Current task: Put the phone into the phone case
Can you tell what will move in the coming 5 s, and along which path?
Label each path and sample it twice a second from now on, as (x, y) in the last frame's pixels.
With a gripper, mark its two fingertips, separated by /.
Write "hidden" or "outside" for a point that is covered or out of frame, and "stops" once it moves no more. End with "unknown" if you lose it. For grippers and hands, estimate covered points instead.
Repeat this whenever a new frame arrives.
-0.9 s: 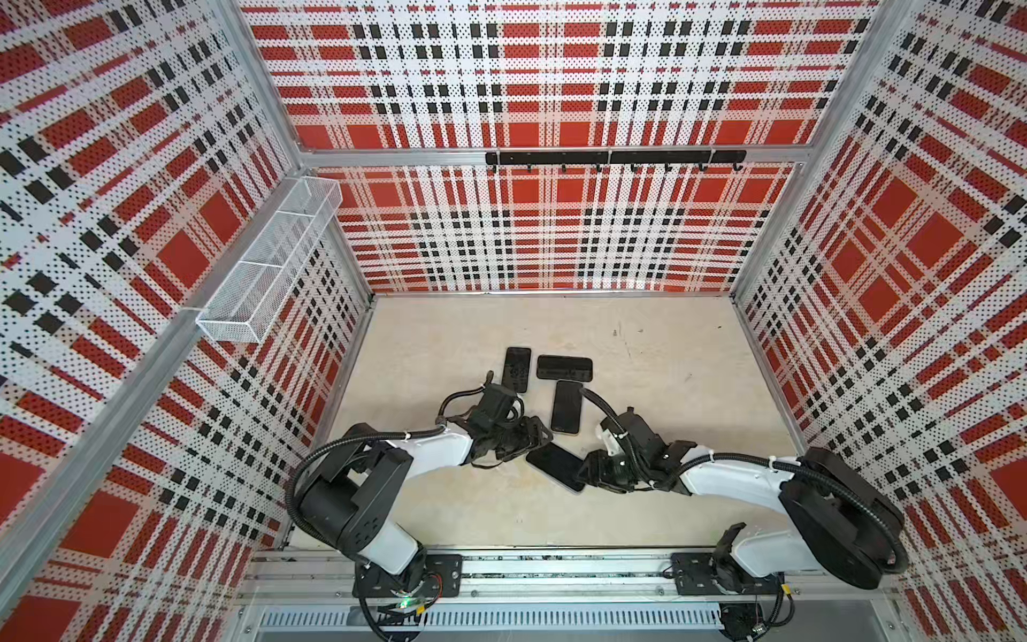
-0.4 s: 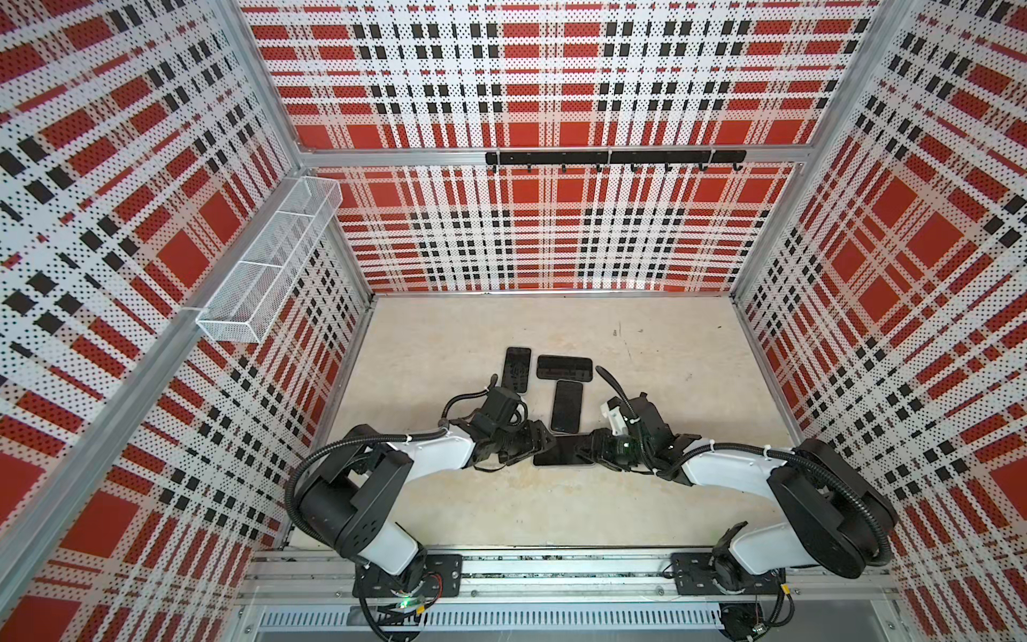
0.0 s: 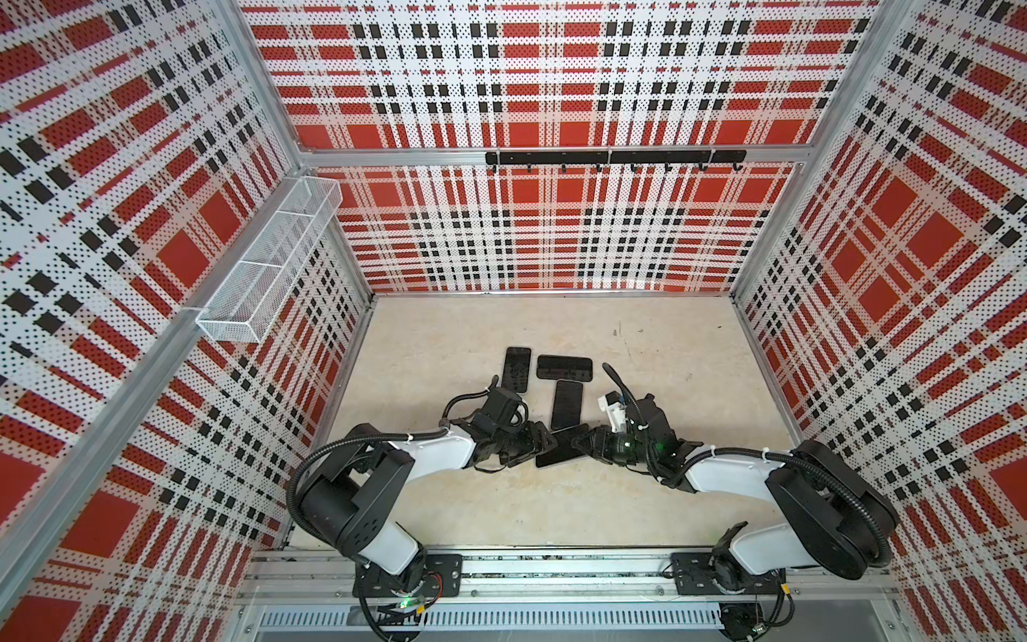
black phone: (565, 445) (571, 437) (577, 406) (573, 398) (571, 397) (571, 392) (573, 390) (567, 383) (558, 386) (530, 419) (501, 437)
robot's left gripper: (536, 455)/(557, 445) (533, 452)/(555, 442) (527, 406)/(548, 395) (554, 400)/(562, 398) (557, 399)/(559, 399) (558, 396)/(559, 396) (559, 397)/(560, 397) (552, 385)/(553, 385) (552, 384)/(553, 384) (522, 429)/(523, 427) (497, 443)/(498, 441)
robot's right gripper: (573, 443)/(577, 445) (575, 443)/(577, 444) (589, 403)/(590, 403) (586, 395)/(586, 395) (588, 389)/(588, 389) (589, 372)/(588, 373) (589, 371)/(589, 371) (590, 372)/(590, 373) (590, 370)/(590, 370) (602, 365)/(608, 366) (603, 377)/(611, 379)

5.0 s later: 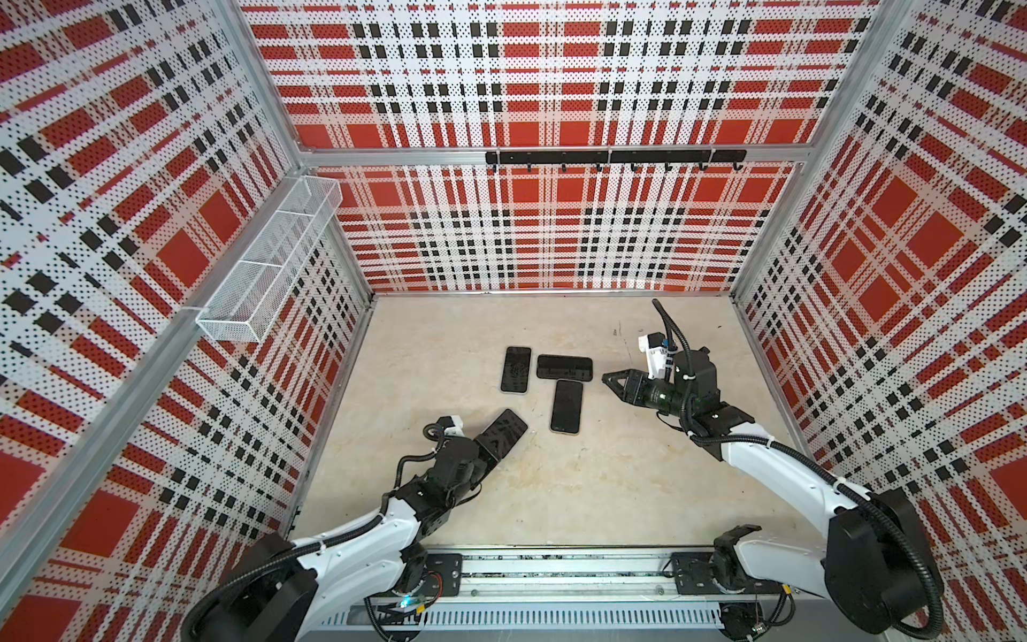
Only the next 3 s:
robot's left gripper: (497, 442)/(499, 440) (505, 441)/(511, 433) (489, 436)/(504, 420) (459, 406)/(483, 388) (372, 382)/(412, 364) (408, 381)/(445, 377) (416, 374)/(454, 373)
robot's right gripper: (604, 378)/(611, 379) (605, 378)/(613, 379) (616, 374)/(628, 375) (649, 353)/(670, 356) (668, 375)/(700, 377) (673, 386)/(709, 386) (673, 369)/(711, 370)

